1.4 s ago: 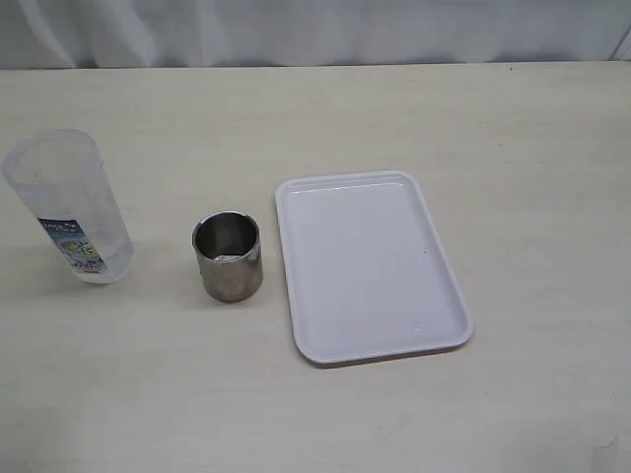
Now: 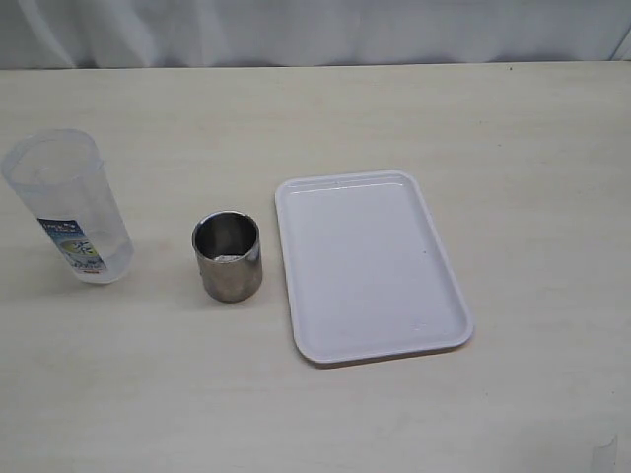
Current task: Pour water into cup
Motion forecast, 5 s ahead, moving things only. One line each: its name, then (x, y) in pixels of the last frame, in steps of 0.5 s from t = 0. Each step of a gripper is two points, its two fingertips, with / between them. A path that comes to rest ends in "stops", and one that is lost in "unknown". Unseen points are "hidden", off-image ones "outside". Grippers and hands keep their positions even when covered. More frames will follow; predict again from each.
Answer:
robot's left gripper: outside outside outside outside/(27, 160) outside/(85, 201) (24, 193)/(111, 209) (54, 203)/(133, 219) (54, 187)/(133, 203) (55, 190)/(134, 207) (56, 201)/(134, 218) (56, 201)/(134, 218)

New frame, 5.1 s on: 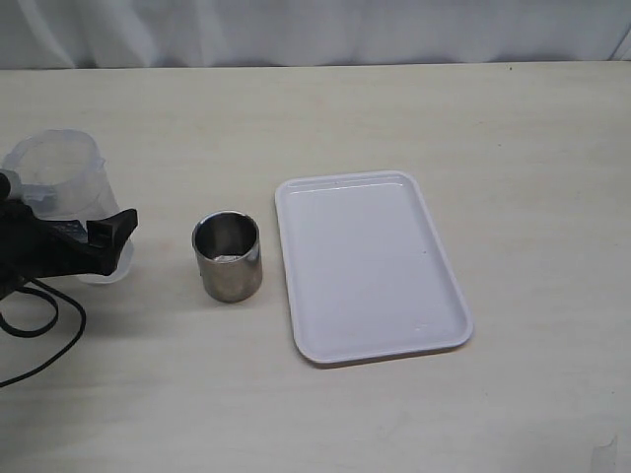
clear plastic container: (73, 209) (79, 208) (85, 207) (92, 189) (100, 156) (110, 153) stops
robot's left gripper: (56, 201)/(134, 218) (56, 195)/(134, 211) (78, 197)/(132, 212) (88, 170)/(140, 187) (91, 126)/(143, 143) (108, 140)/(157, 155) (110, 147)/(158, 162) (110, 145)/(158, 160) stops
robot's right gripper: outside outside outside outside outside outside outside outside (573, 102)/outside (395, 157)/(446, 92) (269, 237)/(301, 165)

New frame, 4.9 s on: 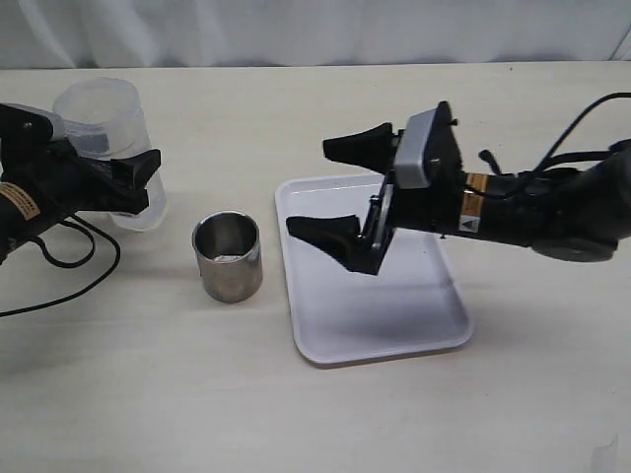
robot's right gripper: (288, 222)/(322, 150) (222, 265)/(251, 188) (213, 283)/(240, 208) (199, 296)/(222, 221) (194, 292)/(219, 219) (184, 297)/(208, 223) (177, 282)/(204, 211) (178, 292)/(202, 218) (188, 288)/(211, 214) (183, 291)/(209, 220) (182, 289)/(207, 220)

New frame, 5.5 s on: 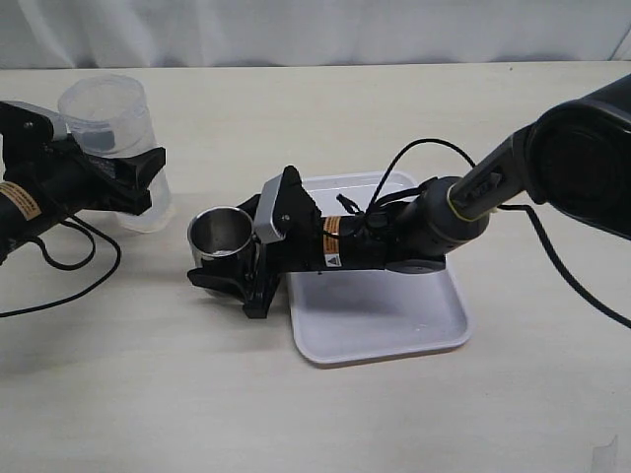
clear plastic container: (118, 154) (127, 152) (147, 142) (151, 129) (157, 125) (162, 122) (166, 115) (166, 114) (175, 114) (184, 119) (188, 118)
stainless steel cup: (224, 251) (229, 242) (262, 215) (257, 199) (245, 197) (237, 198) (234, 196) (231, 197) (230, 197) (231, 198) (233, 208)
robot's left gripper: (117, 138)/(164, 155) (129, 134)/(174, 155) (149, 121)/(191, 148) (152, 117)/(193, 144) (160, 108)/(198, 141) (166, 99)/(197, 144) (169, 95)/(195, 147) (169, 87)/(193, 142) (176, 89)/(199, 145) (188, 93)/(205, 151) (190, 85)/(205, 145)
robot's right gripper: (186, 277)/(205, 227) (194, 266)/(212, 216) (228, 237)/(246, 190) (217, 210)/(239, 166) (205, 215)/(230, 174) (204, 223)/(227, 180) (198, 218)/(219, 172) (193, 219)/(214, 172) (193, 220)/(213, 172) (194, 221)/(214, 173) (198, 233)/(218, 186)

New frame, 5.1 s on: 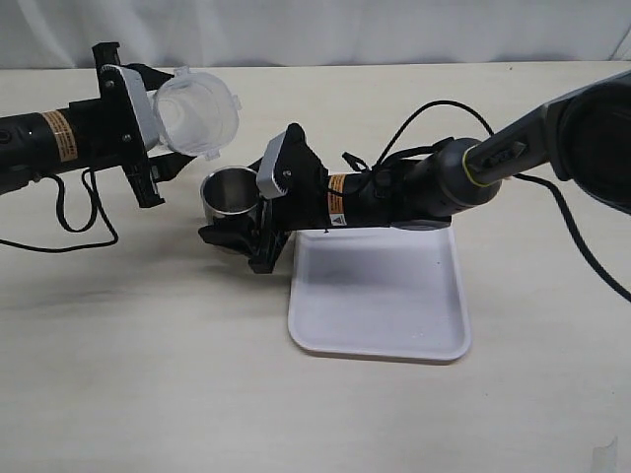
clear plastic container: (188, 117) (191, 119) (209, 131) (209, 134) (208, 132) (206, 126) (205, 120) (204, 115) (204, 111) (204, 109) (205, 103)
robot's left gripper: (190, 85)/(206, 145) (195, 84)/(208, 145) (210, 89)/(217, 150) (212, 89)/(215, 149) (213, 88)/(211, 146) (215, 85)/(210, 141) (215, 79)/(209, 134) (216, 76)/(208, 129) (217, 75)/(207, 127) (218, 72)/(209, 124) (221, 69)/(210, 119)
robot's right gripper: (198, 233)/(218, 186) (195, 238)/(212, 190) (195, 246)/(210, 196) stops

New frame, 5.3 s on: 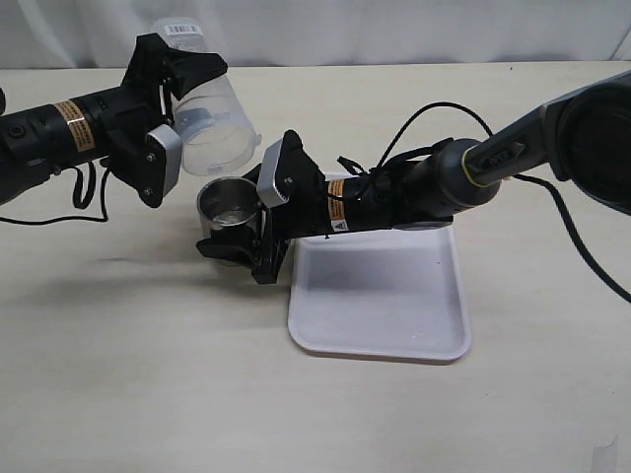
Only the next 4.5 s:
clear plastic container: (205, 99) (206, 95) (206, 93) (208, 94) (209, 95) (210, 96) (207, 93) (168, 46) (94, 10) (78, 21)
robot's left gripper: (223, 66)/(211, 114) (225, 63)/(213, 109) (227, 63)/(215, 109) (230, 65)/(217, 111) (229, 65)/(217, 112) (229, 64)/(218, 112) (223, 56)/(216, 108) (177, 13)/(202, 76) outside/(136, 1) outside

